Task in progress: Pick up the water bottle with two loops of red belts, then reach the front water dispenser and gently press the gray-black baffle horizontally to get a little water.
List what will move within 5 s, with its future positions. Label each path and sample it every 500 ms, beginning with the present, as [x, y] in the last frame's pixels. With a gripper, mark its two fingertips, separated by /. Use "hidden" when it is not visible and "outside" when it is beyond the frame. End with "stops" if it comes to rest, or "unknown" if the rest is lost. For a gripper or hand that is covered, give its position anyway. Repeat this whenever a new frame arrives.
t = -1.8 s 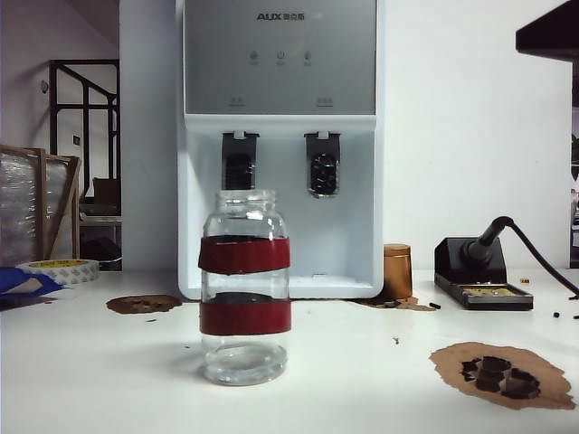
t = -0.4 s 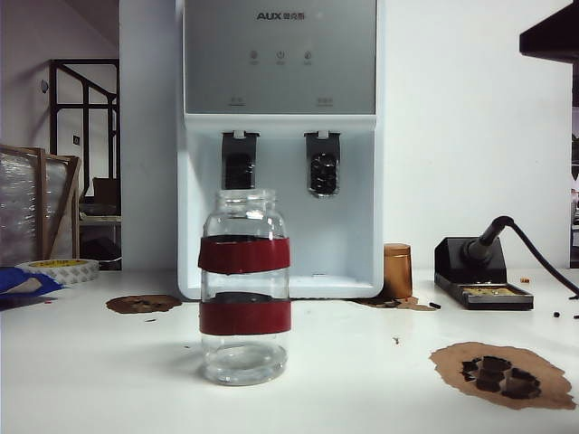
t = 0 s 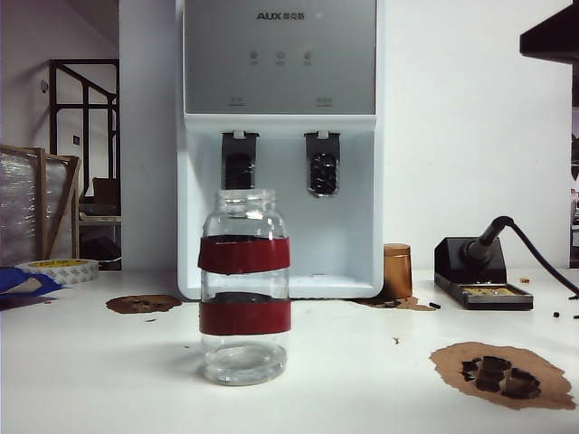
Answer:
robot's right gripper: [529, 35]/[530, 37] [529, 39]/[531, 41] [531, 44]/[532, 46] [531, 46]/[532, 47] [529, 50]/[531, 52] outside/[532, 2] outside [269, 102]/[327, 140] [290, 212]/[348, 232] [264, 290]/[324, 293] [236, 288]/[296, 291]

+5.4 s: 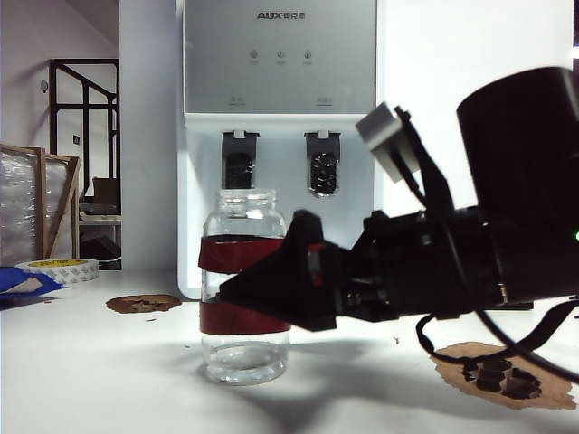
clear bottle with two red bands: [245, 287] [245, 287] [245, 275] [261, 256] [316, 228] [325, 197] [333, 199] [345, 208] [339, 215] [332, 213] [331, 212]
robot's right gripper: [218, 290]/[279, 293] [202, 312]/[263, 312] [206, 304]/[255, 305] [221, 255]/[271, 257] [285, 247]/[340, 245] [298, 215]/[353, 212] [297, 210]/[352, 207] [329, 228]/[381, 223] [312, 235]/[362, 231] [308, 227]/[357, 224] [308, 226]/[356, 222]

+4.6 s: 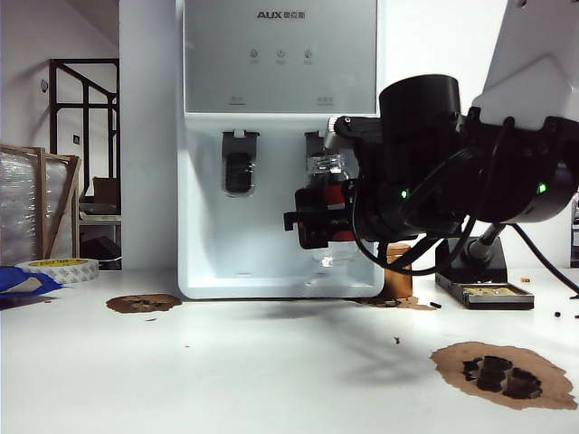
clear bottle with two red bands: [331, 211] [330, 212] [332, 212] [333, 213] [341, 211] [303, 209] [257, 203] [240, 218] [241, 244] [248, 268] [250, 277]
robot's right gripper: [309, 225]/[357, 222] [308, 226]/[356, 222] [311, 227]/[359, 223] [310, 226]/[357, 222] [315, 230]/[365, 226] [269, 222]/[315, 227] [232, 211]/[269, 223] [203, 211]/[242, 223] [208, 255]/[249, 258] [219, 297]/[260, 289] [220, 298]/[260, 289]

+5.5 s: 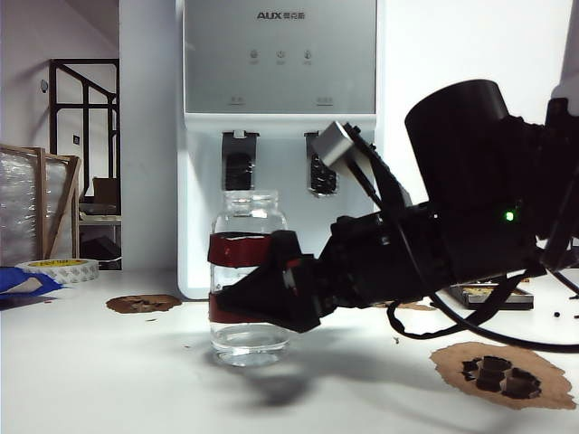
robot's right gripper: [212, 303]/[265, 292] [212, 295]/[265, 287] [253, 309]/[306, 294] [319, 227]/[328, 225] [352, 138]/[353, 138] [440, 30]/[441, 31] [473, 10]/[474, 11] [496, 14]/[497, 16] [520, 21]/[521, 22] outside outside

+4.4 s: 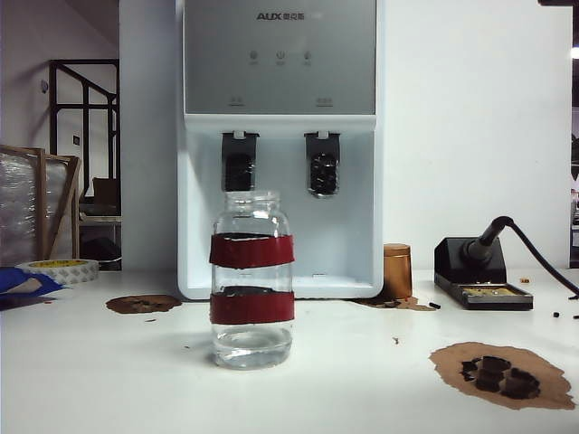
robot's right gripper: outside outside outside outside [553, 14]/[554, 15] [553, 14]/[555, 15] [556, 7]/[558, 8] outside outside stops

